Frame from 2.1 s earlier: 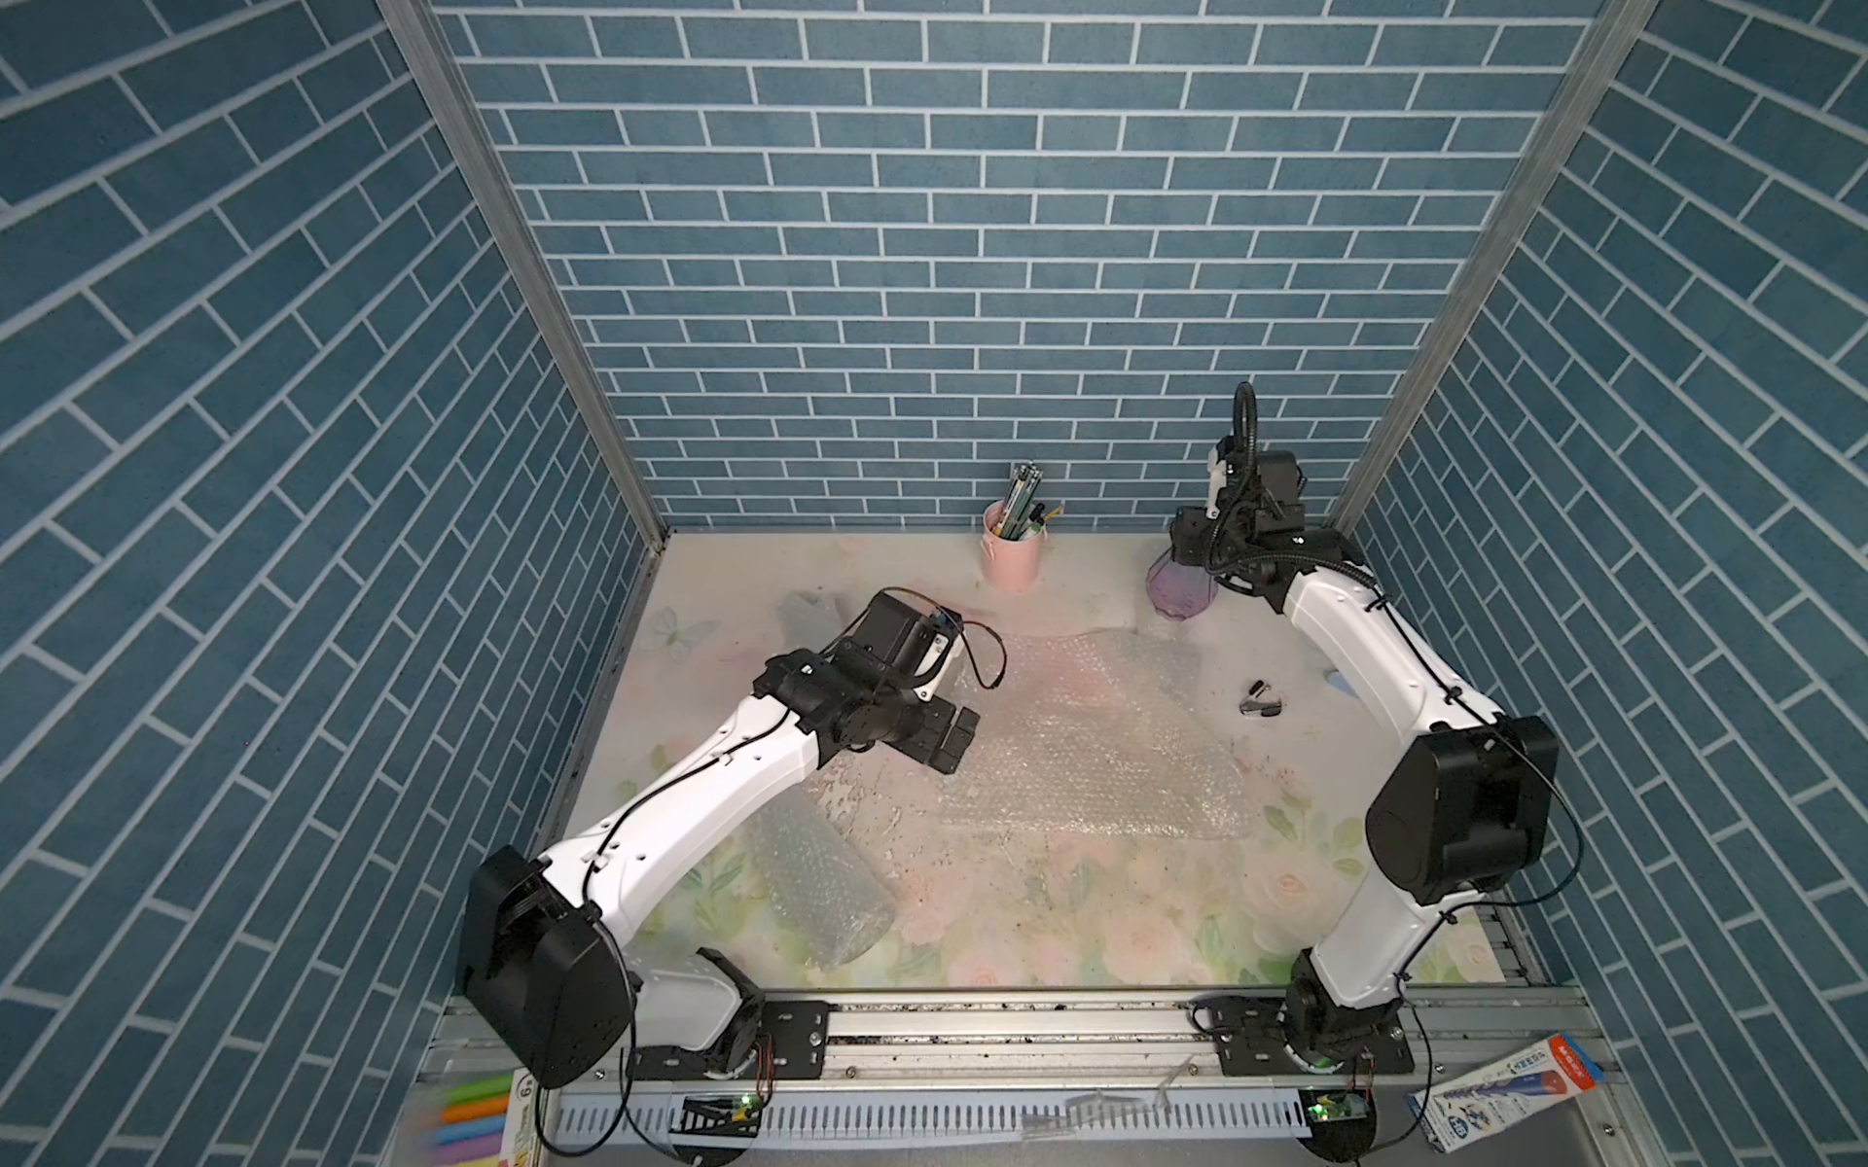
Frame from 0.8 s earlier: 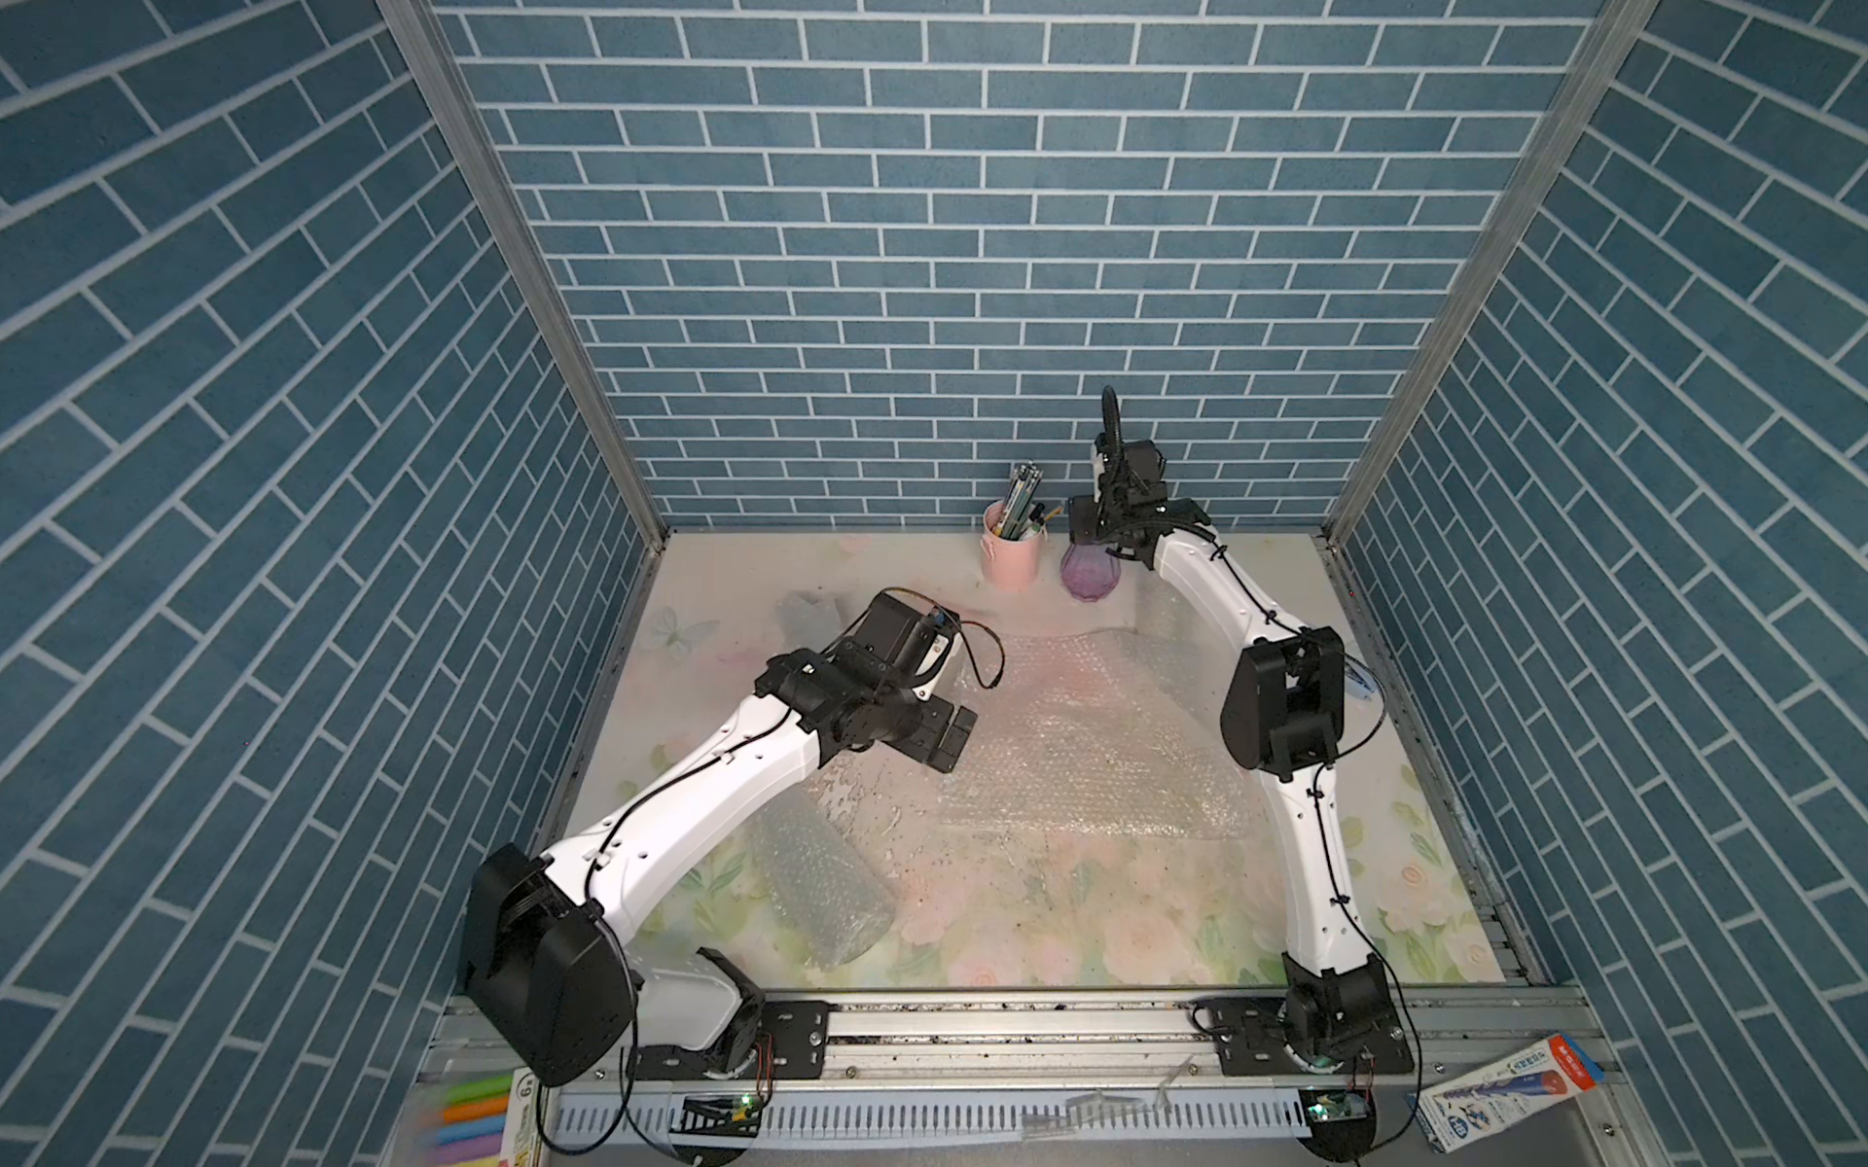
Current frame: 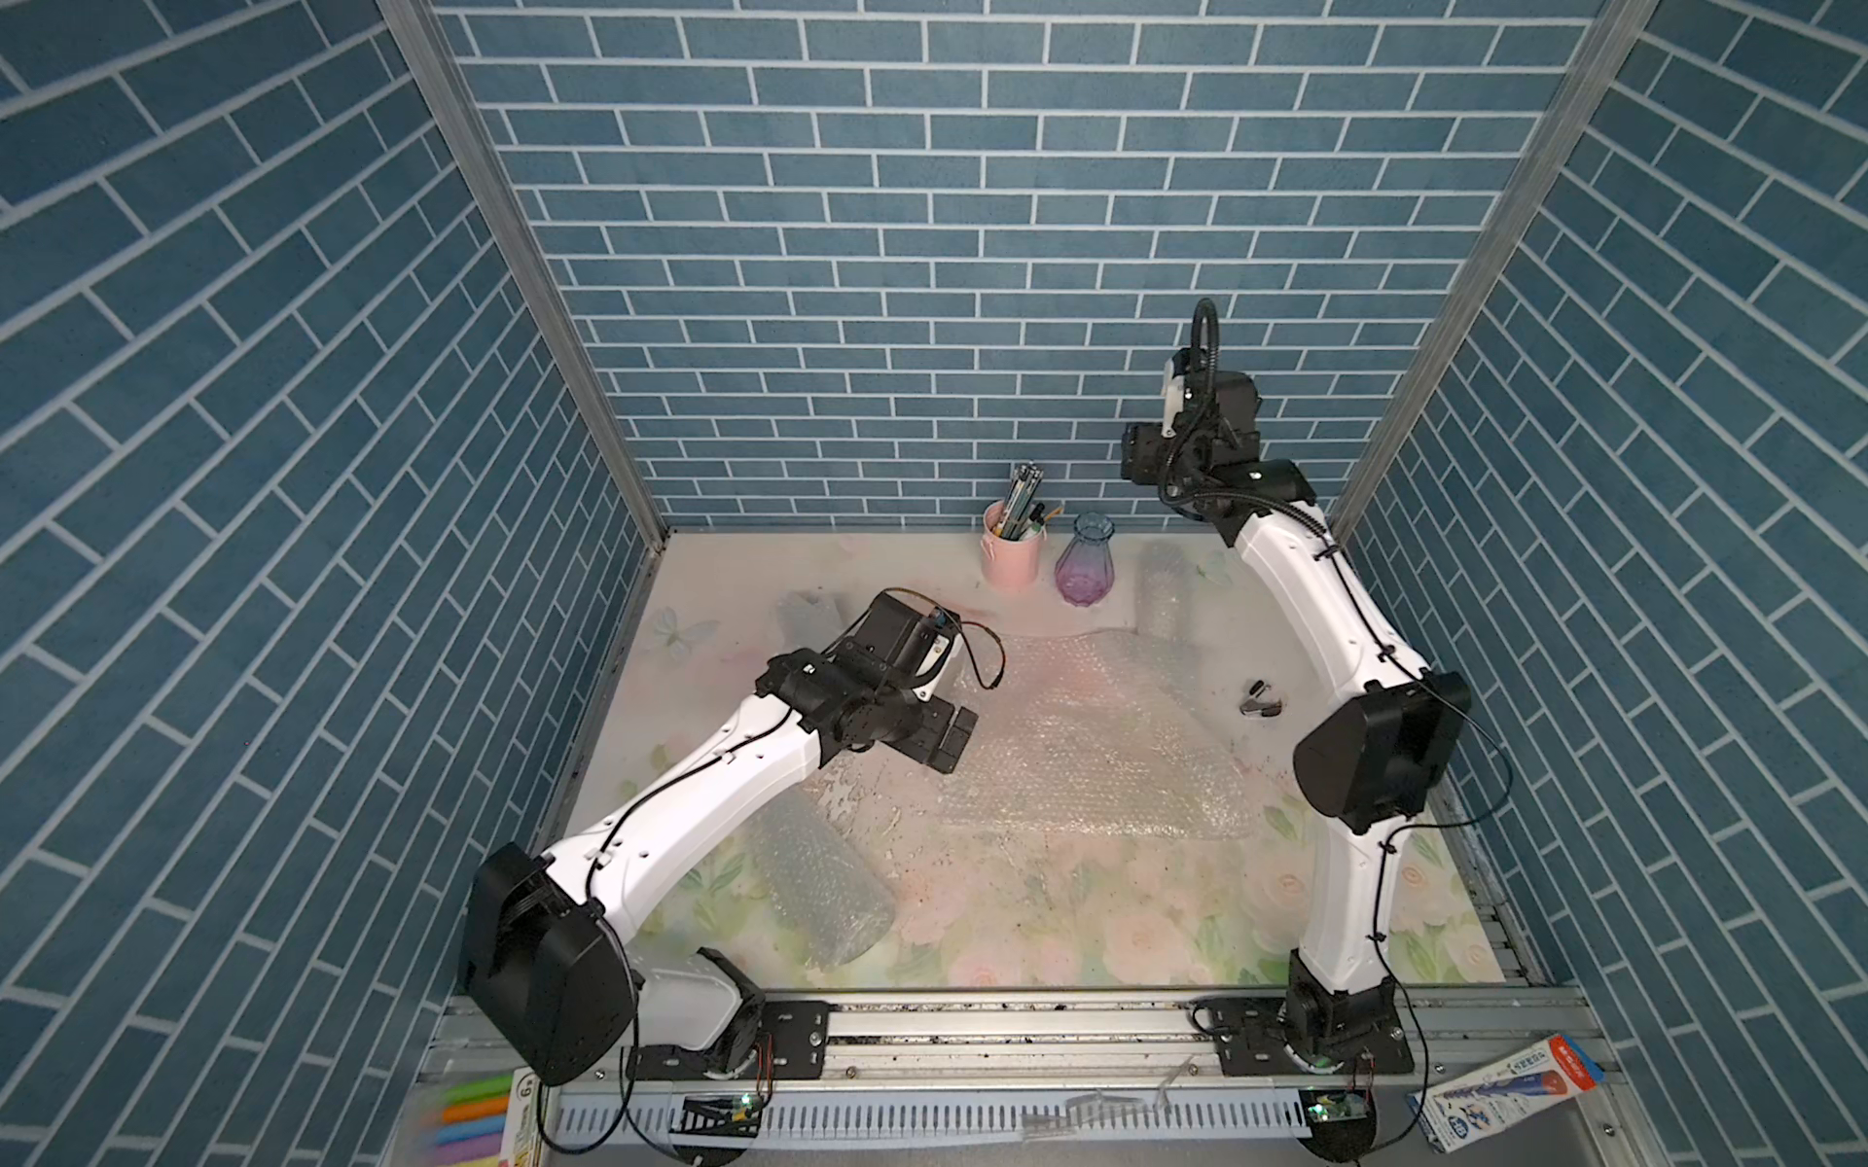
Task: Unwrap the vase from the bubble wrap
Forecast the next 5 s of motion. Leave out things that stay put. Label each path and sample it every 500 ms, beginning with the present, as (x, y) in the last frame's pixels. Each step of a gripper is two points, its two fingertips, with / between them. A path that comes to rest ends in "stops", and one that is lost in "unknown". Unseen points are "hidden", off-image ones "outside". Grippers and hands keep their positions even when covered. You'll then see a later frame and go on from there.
tall clear glass vase: (1165, 595) (1165, 595) (1165, 595) (1165, 595) (1164, 595) (1163, 597) (1162, 598) (1159, 601) (1155, 605) (1165, 596) (1212, 568)
bubble wrap sheet: (1051, 738) (1051, 738) (1051, 738) (1050, 739) (1047, 746) (1041, 755) (1035, 764) stops
left gripper: (949, 770)/(972, 726) (963, 788)/(986, 747) (1016, 827)/(1044, 793) (1026, 825)/(1050, 793) (1008, 837)/(1032, 804) (999, 849)/(1024, 813) (990, 862)/(1016, 822) (981, 852)/(1009, 811) (973, 829)/(1003, 786) stops
right gripper: (1124, 467)/(1150, 478) (1191, 566)/(1217, 581) (1214, 626)/(1238, 647) (1214, 631)/(1240, 652) (1206, 623)/(1233, 642) (1180, 615)/(1211, 630) (1154, 607)/(1188, 618) (1141, 607)/(1177, 616) (1135, 613)/(1172, 622) (1145, 602)/(1183, 610) (1190, 571)/(1229, 580)

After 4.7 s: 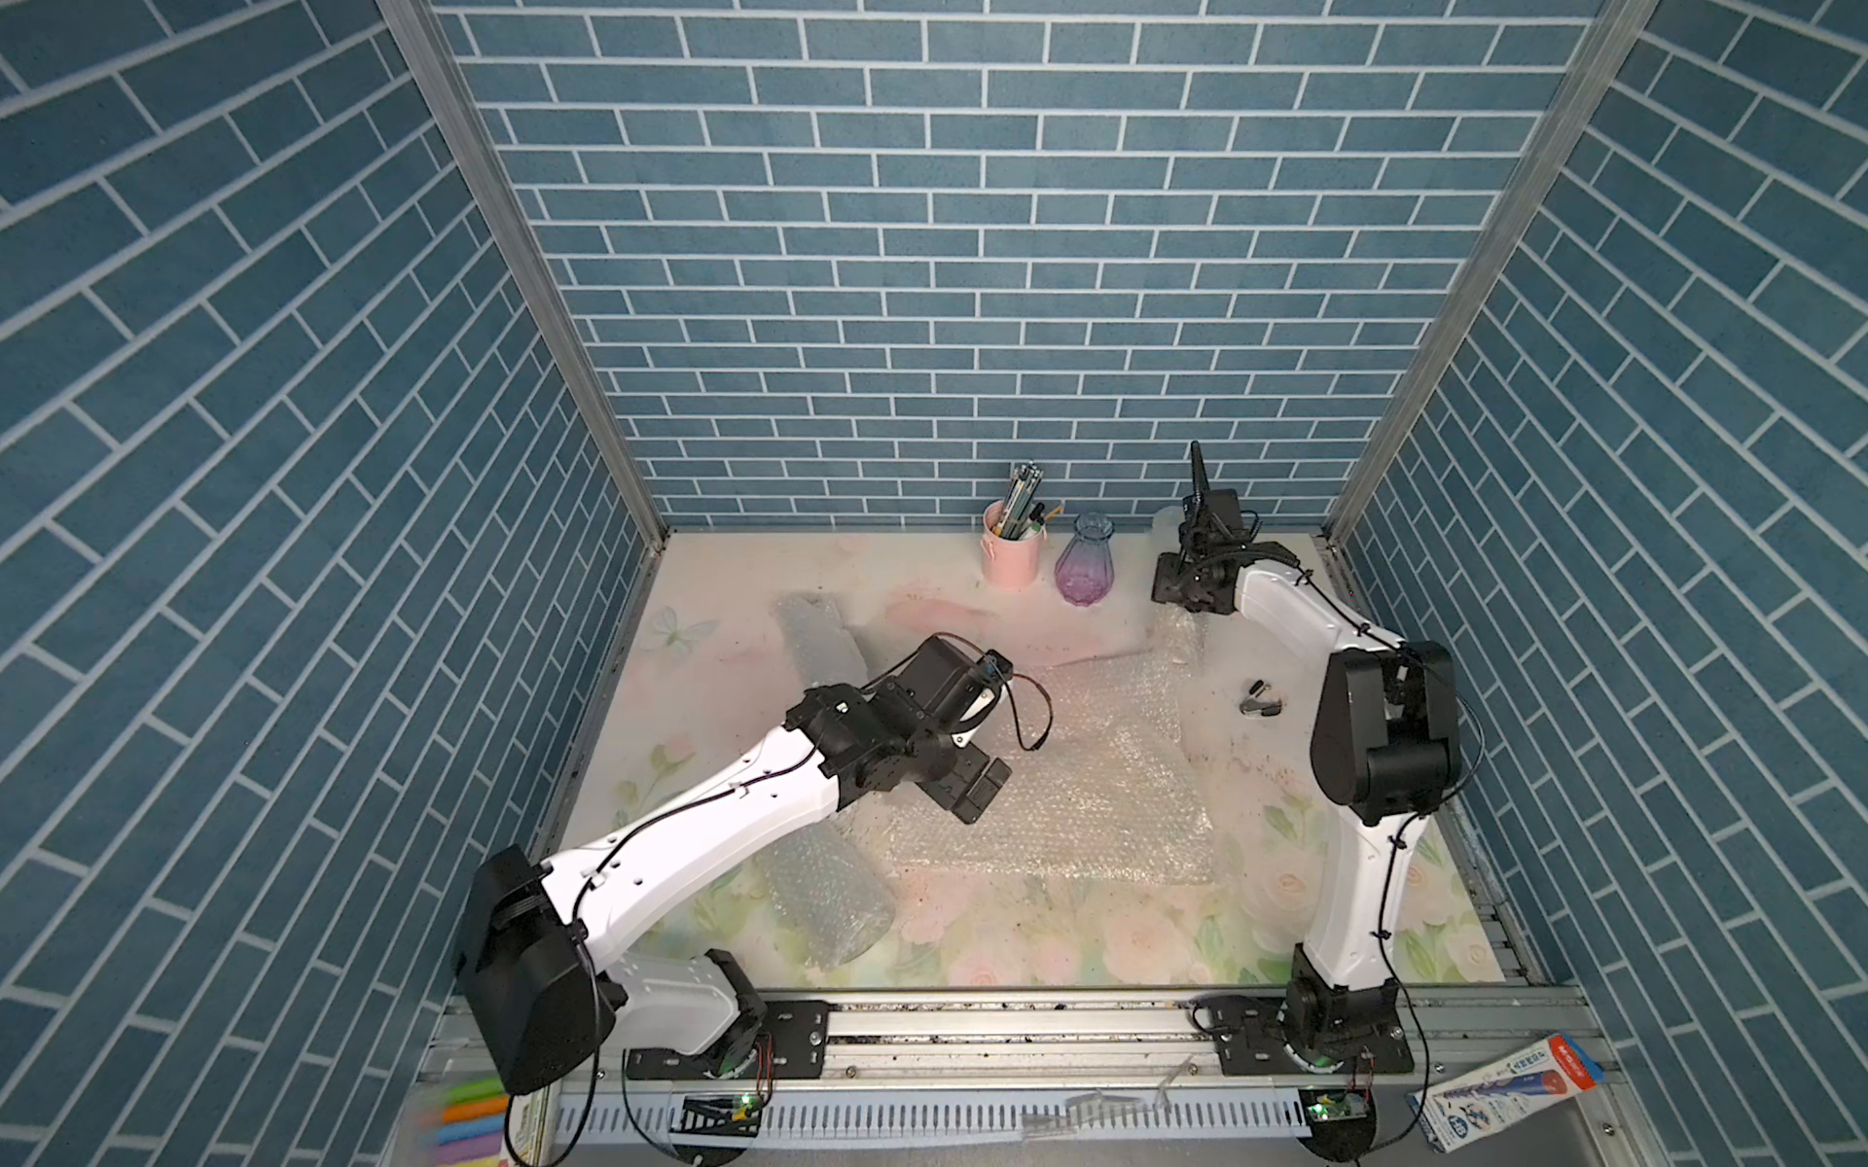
tall clear glass vase: (1173, 589) (1238, 554) (1224, 606) (1117, 701) (1027, 725) (999, 742) (985, 757) stops
left gripper: (972, 820)/(1007, 776) (969, 817)/(1001, 773) (953, 793)/(980, 747) (936, 774)/(958, 724) (925, 767)/(946, 715) (927, 769)/(947, 717) (928, 770)/(949, 718) (928, 770)/(949, 718) (926, 768)/(947, 716) (928, 767)/(949, 715) (946, 761)/(962, 715)
right gripper: (1153, 592)/(1191, 601) (1214, 557)/(1255, 566) (1197, 610)/(1245, 619) (1090, 701)/(1137, 710) (1007, 722)/(1049, 732) (980, 732)/(1023, 744) (965, 747)/(1007, 759) (960, 751)/(1001, 763) (966, 743)/(1001, 758) (979, 744)/(1004, 766) (992, 750)/(1008, 778)

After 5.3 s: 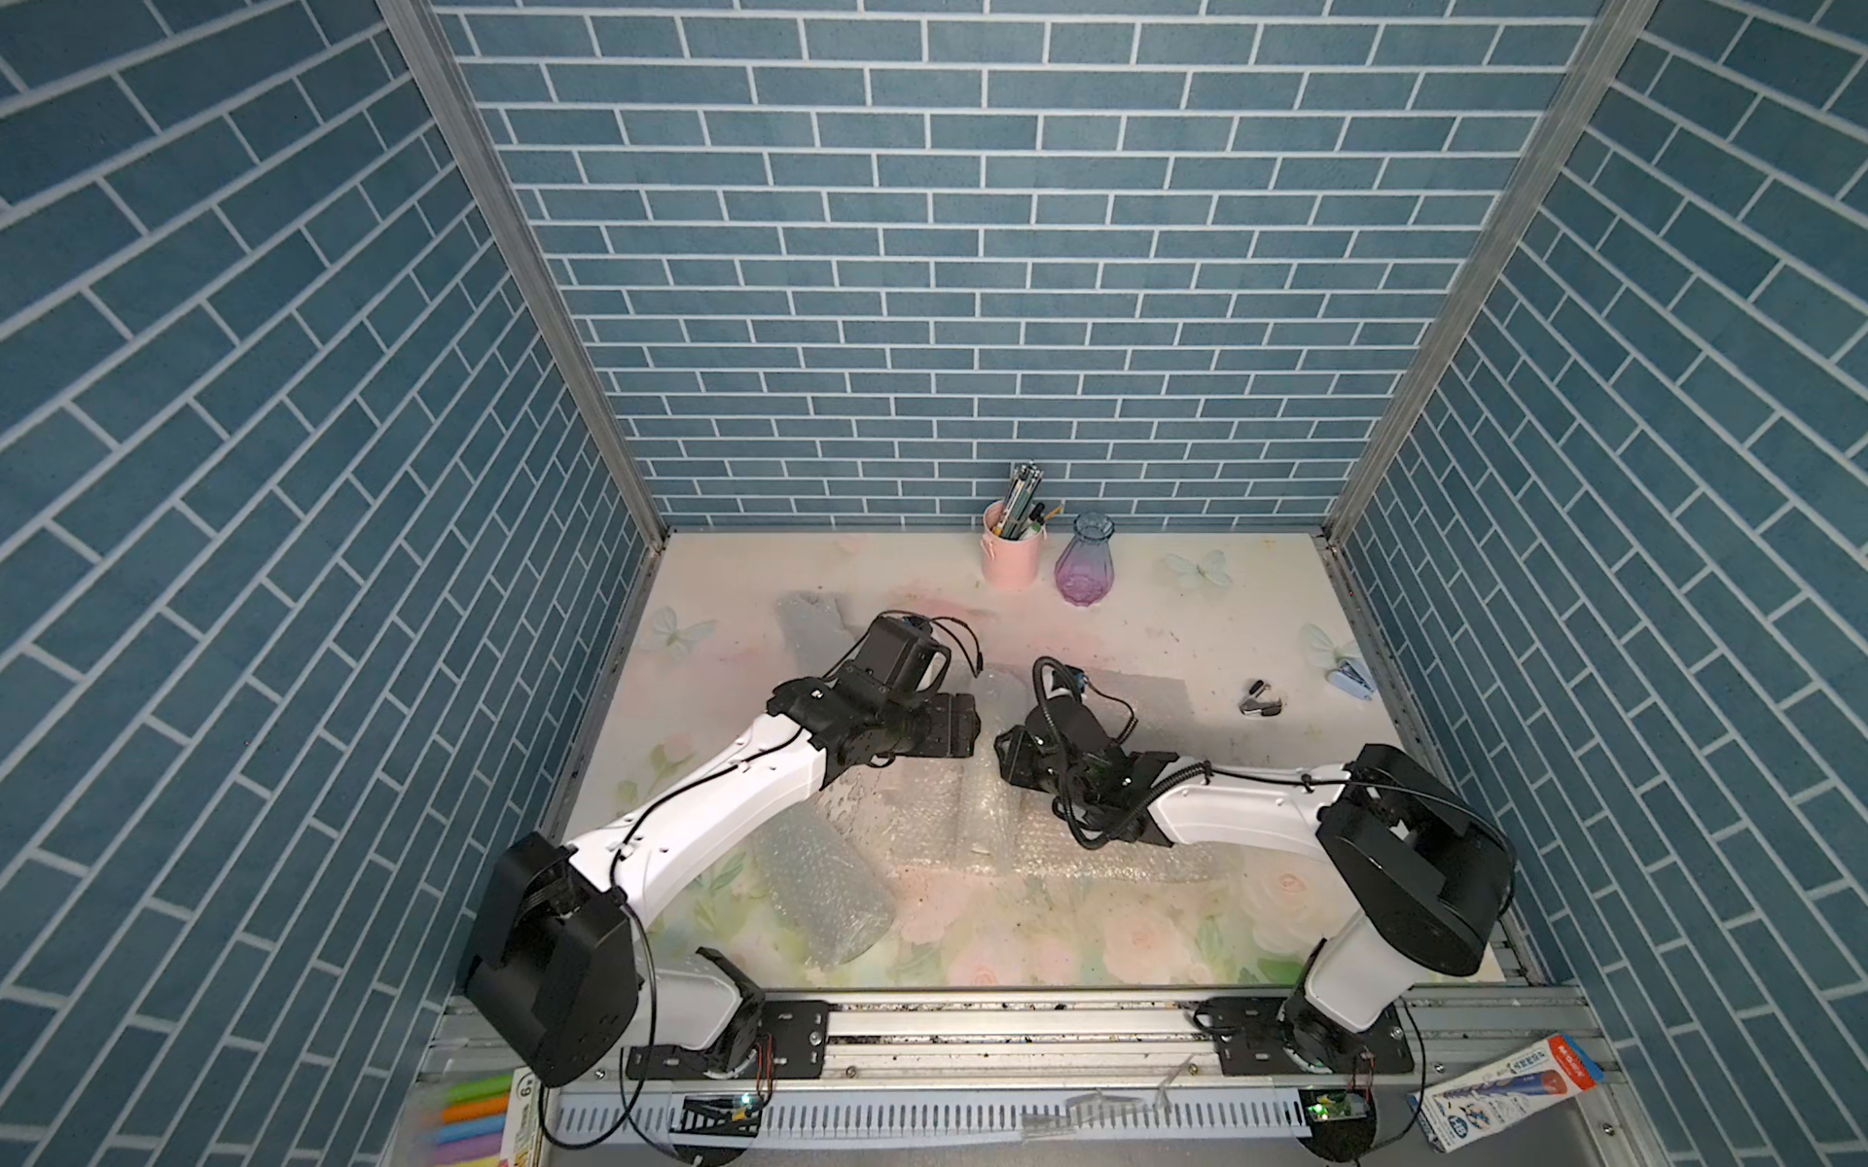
left gripper: (969, 753)/(978, 715) (972, 715)/(981, 694) (972, 703)/(981, 686) (966, 695)/(975, 677) (980, 697)/(989, 680) (1016, 693)/(1024, 672) (1039, 702)/(1044, 681) (1071, 703)/(1075, 677) (1088, 686)/(1096, 650) (1003, 715)/(1012, 677) (953, 782)/(959, 746)
right gripper: (995, 750)/(1010, 782) (992, 750)/(1010, 785) (992, 750)/(1010, 785) (990, 750)/(1007, 785) (989, 750)/(1007, 785) (996, 751)/(1013, 790) (1047, 759)/(1059, 803) (1093, 764)/(1101, 811) (1107, 772)/(1113, 821) (1086, 773)/(1094, 820) (1017, 775)/(1026, 820)

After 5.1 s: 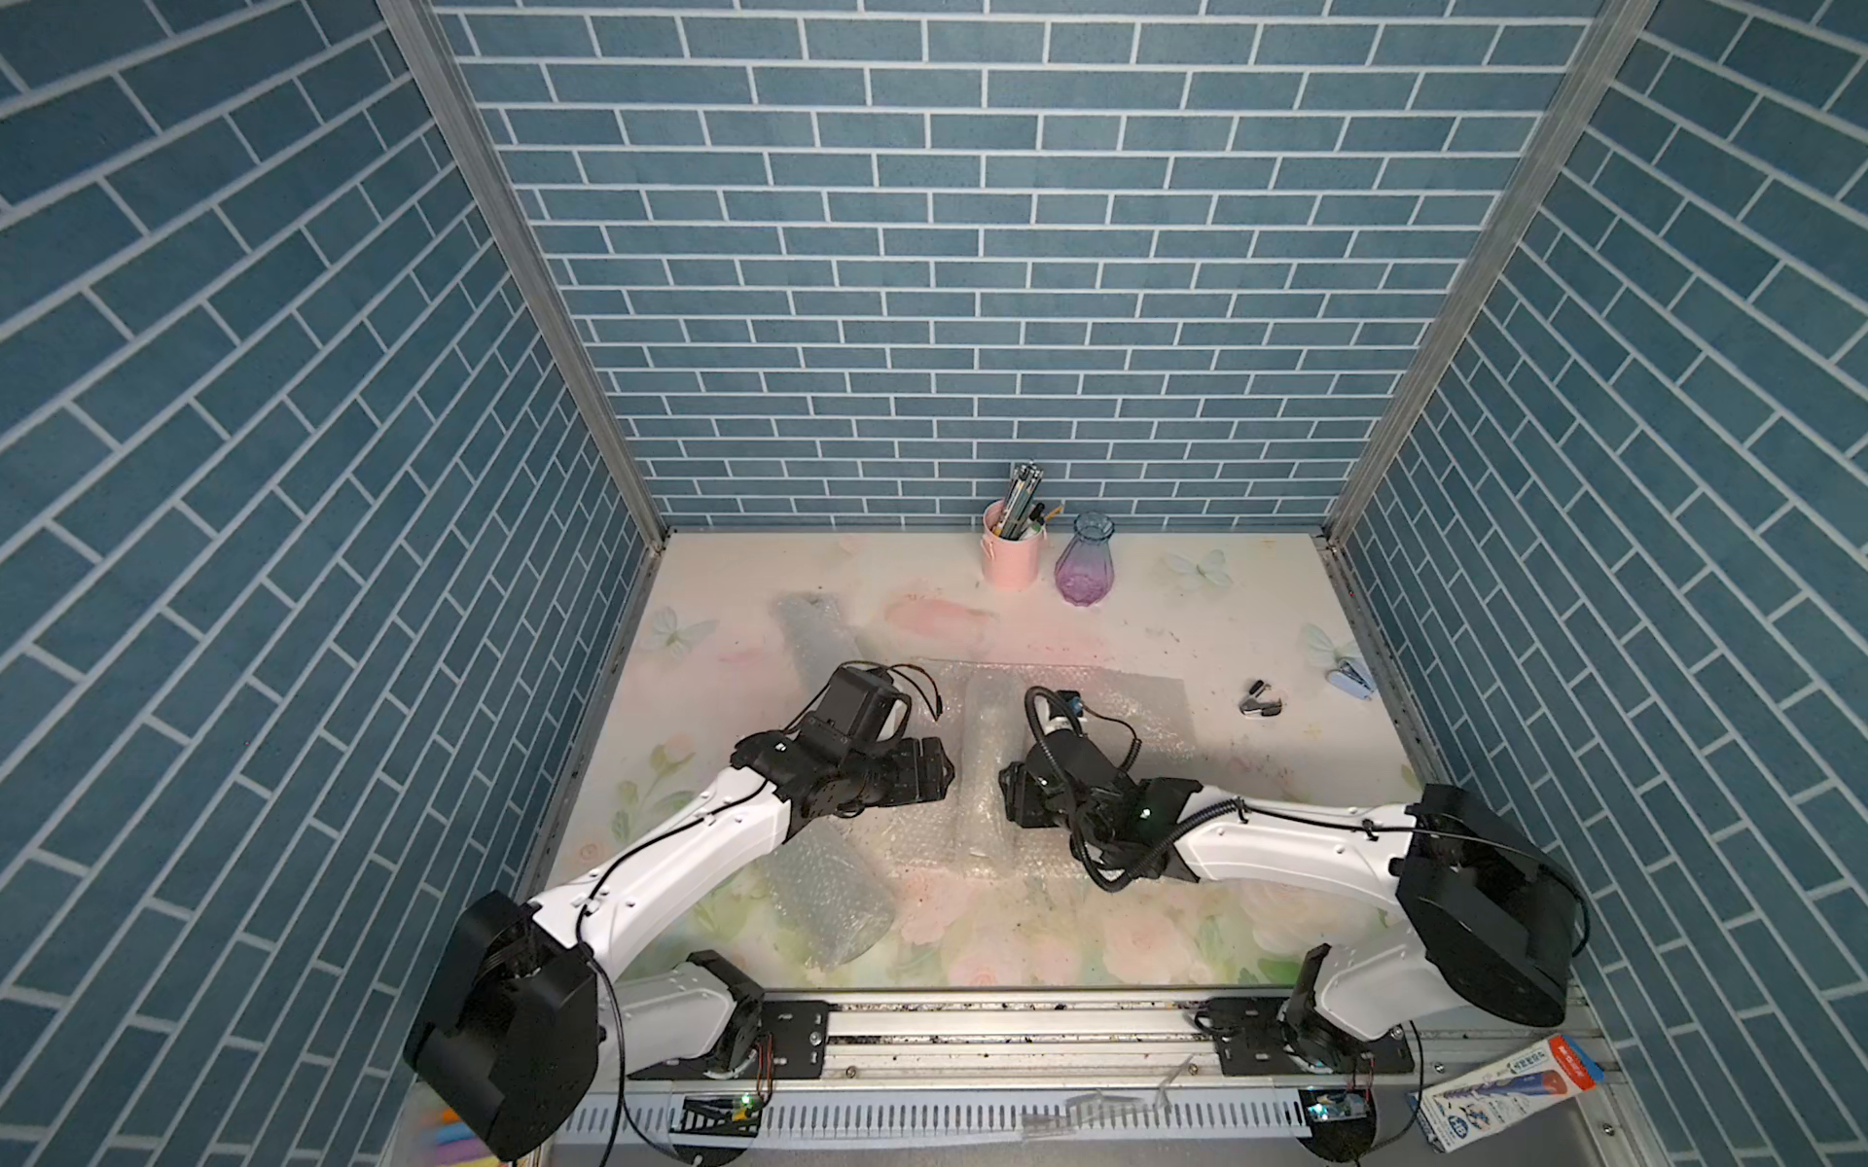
left gripper: (946, 796)/(952, 761) (954, 799)/(960, 767) (957, 799)/(966, 773) (966, 811)/(975, 788) (967, 817)/(976, 796) (969, 823)/(977, 805) (971, 820)/(980, 803) (975, 811)/(984, 794) (992, 805)/(1002, 784) (1007, 802)/(1019, 782) (972, 832)/(981, 809)

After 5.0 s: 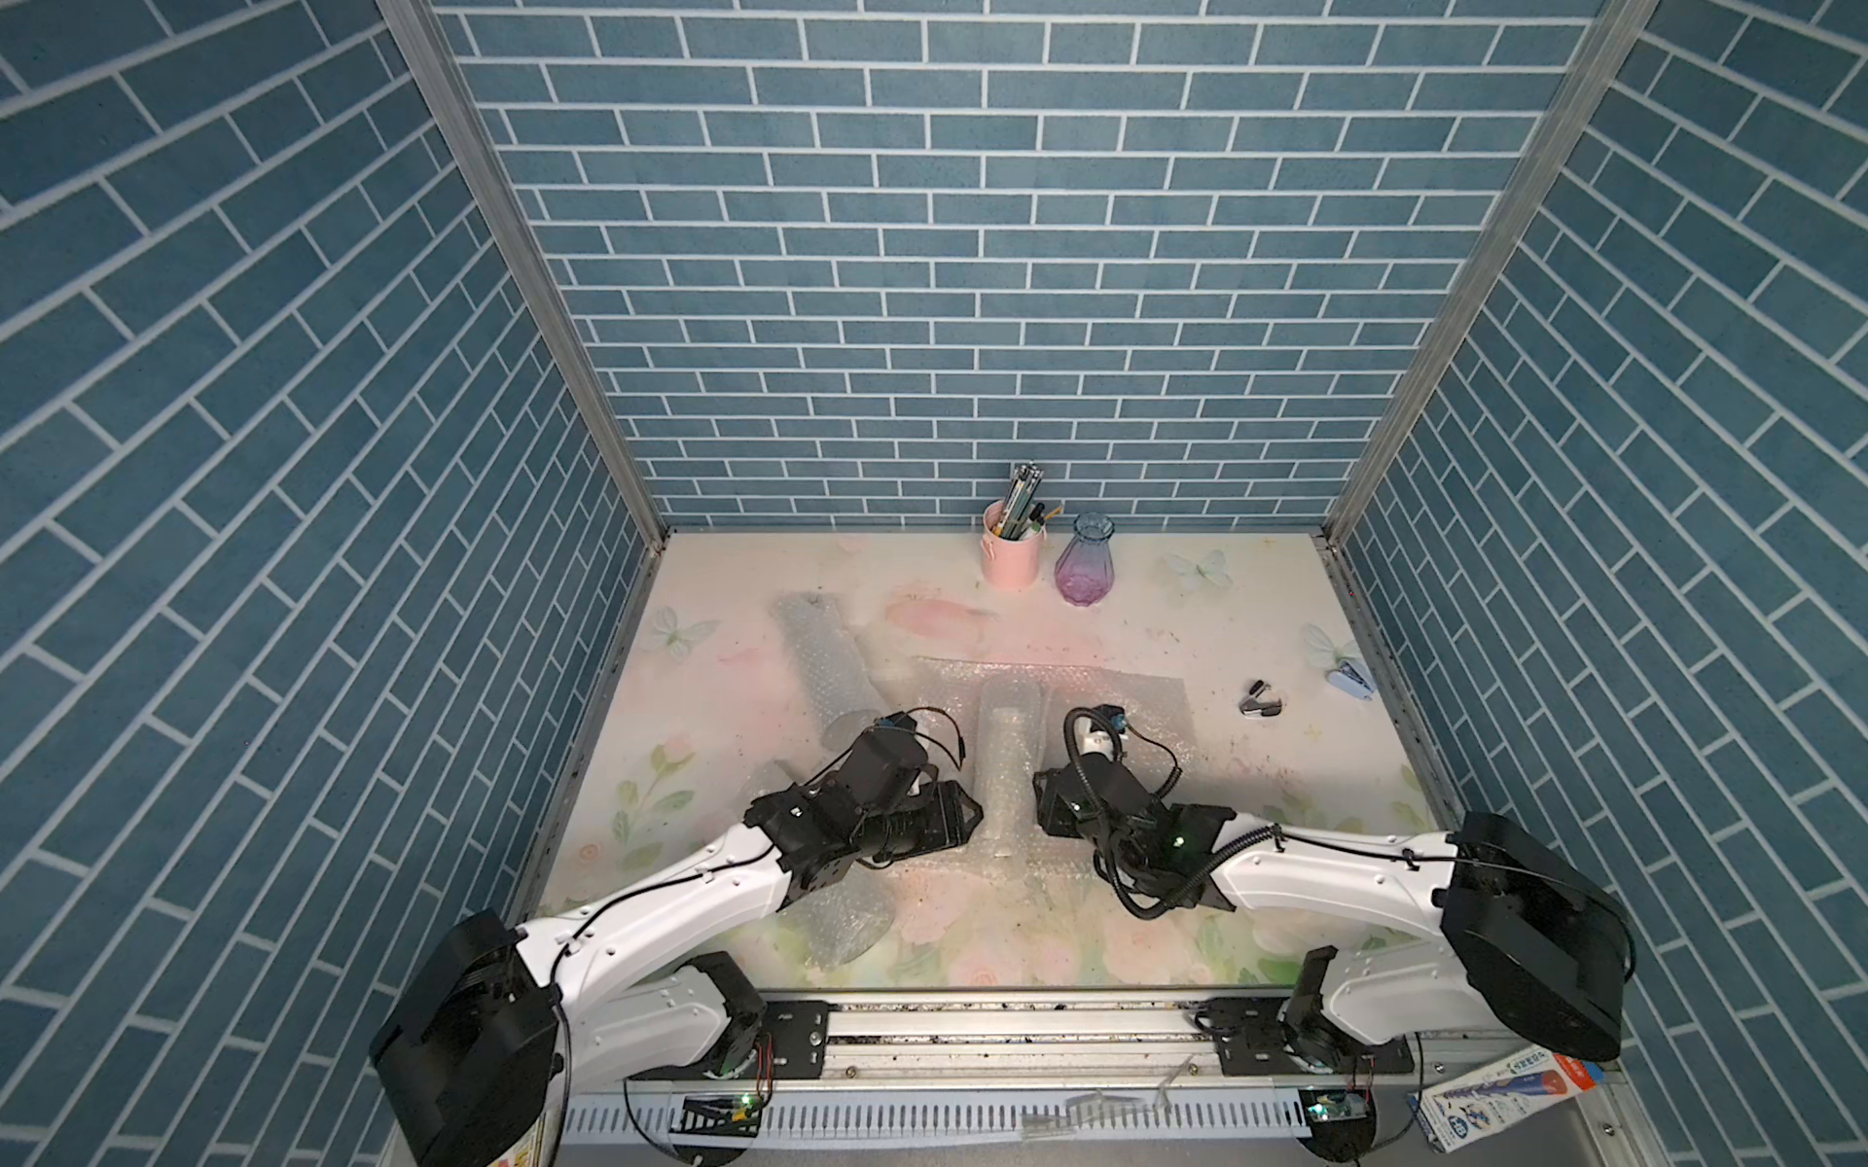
left gripper: (972, 831)/(981, 808) (978, 834)/(989, 817) (975, 826)/(986, 808) (1008, 830)/(1018, 808) (1041, 835)/(1050, 808) (1078, 836)/(1088, 808) (1102, 830)/(1115, 802) (1032, 799)/(1046, 764) (986, 796)/(995, 759) (1003, 796)/(1012, 760) (1019, 796)/(1028, 761)
right gripper: (1033, 782)/(1042, 829) (1033, 782)/(1042, 829) (1033, 782)/(1042, 829) (1064, 780)/(1070, 829) (1095, 777)/(1099, 829) (1124, 775)/(1125, 829) (1144, 772)/(1144, 827) (1111, 767)/(1115, 819) (1047, 767)/(1056, 811) stops

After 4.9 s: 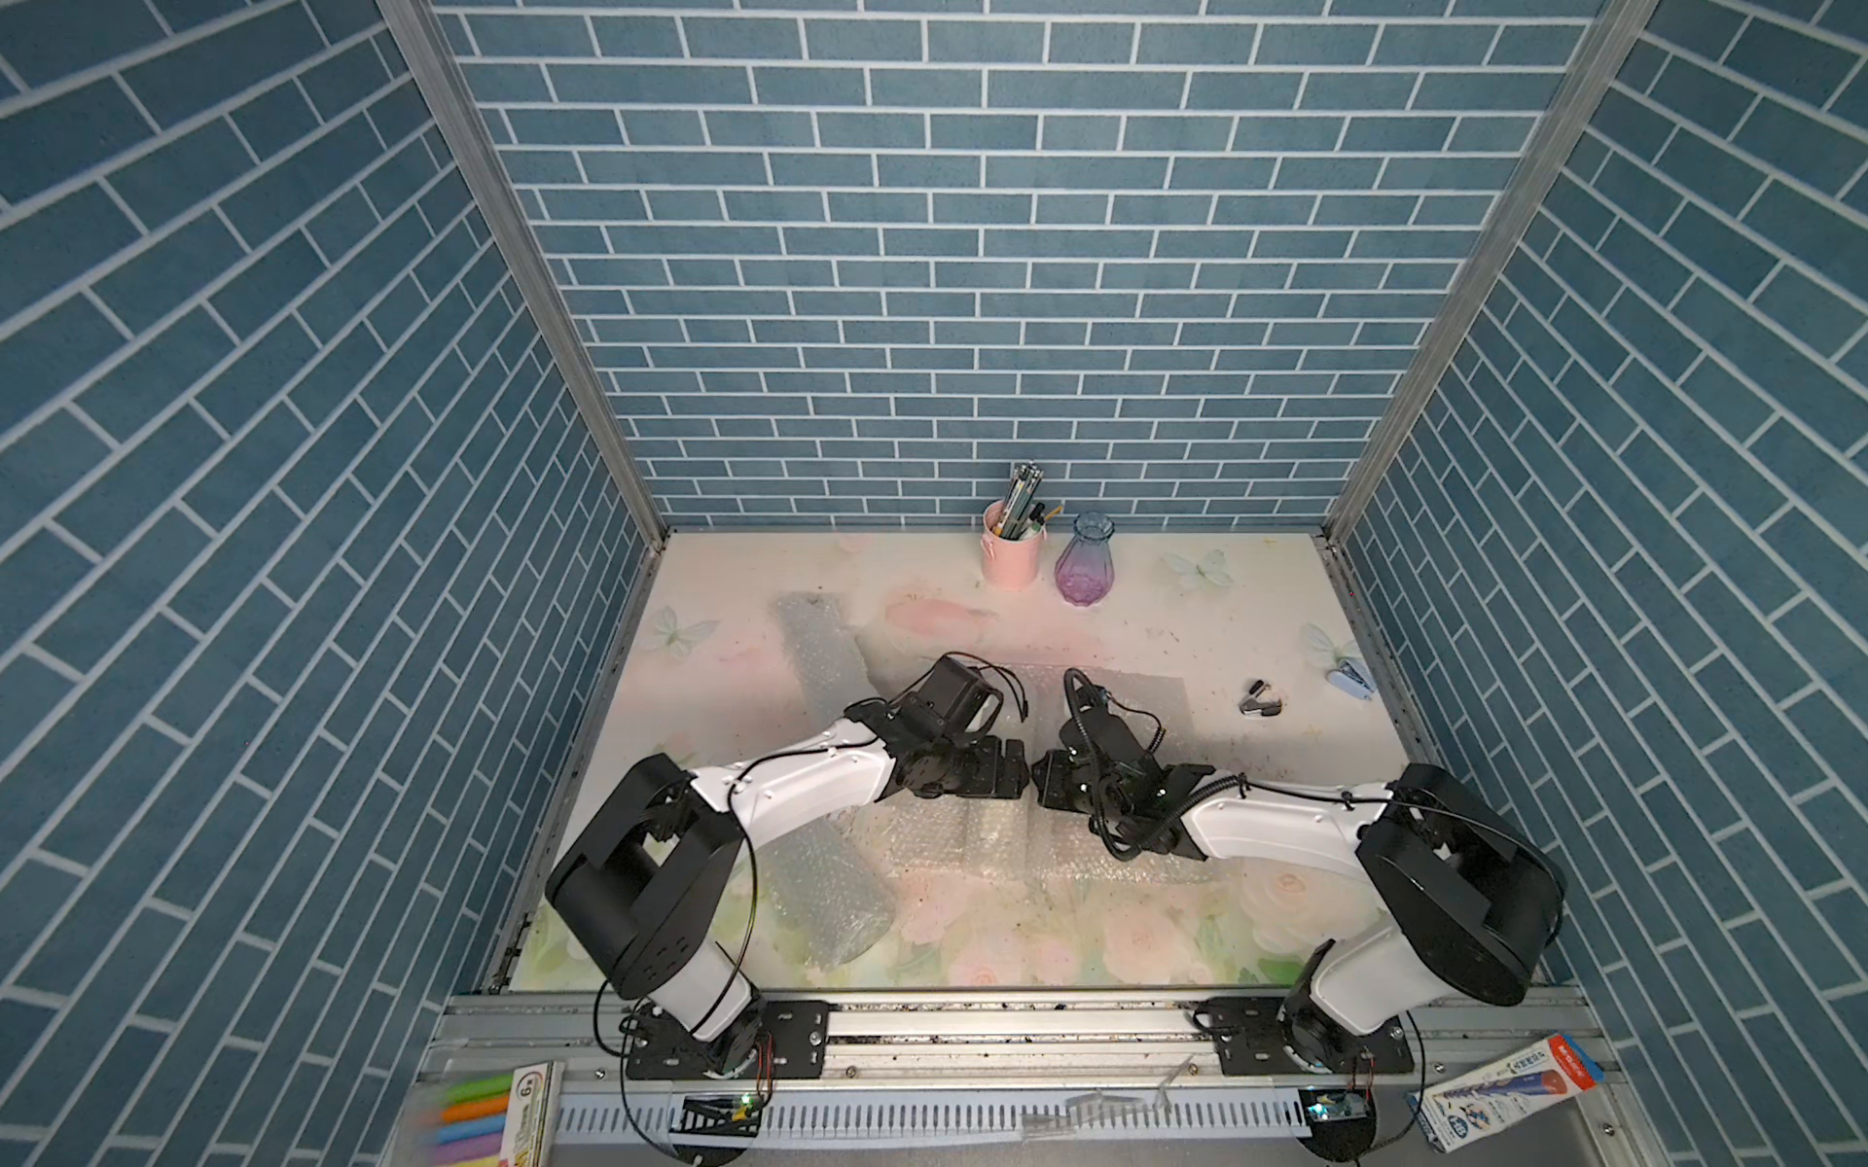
tall clear glass vase: (1001, 770) (1002, 770) (1003, 770) (1013, 773) (1036, 779) (1077, 791) stops
left gripper: (1019, 796)/(1027, 761) (1020, 792)/(1029, 759) (1021, 788)/(1030, 757) (1031, 786)/(1040, 756) (1054, 791)/(1062, 759) (1093, 806)/(1102, 774) (1097, 806)/(1106, 774) (1083, 794)/(1092, 760) (1024, 766)/(1033, 726) (1012, 764)/(1022, 718) (1054, 782)/(1068, 738)
right gripper: (1033, 764)/(1045, 805) (1034, 762)/(1044, 802) (1035, 760)/(1043, 798) (1046, 759)/(1051, 796) (1071, 759)/(1074, 796) (1110, 774)/(1110, 812) (1114, 777)/(1114, 815) (1111, 779)/(1112, 817) (1108, 779)/(1114, 815) (1108, 775)/(1119, 812) (1130, 761)/(1138, 805)

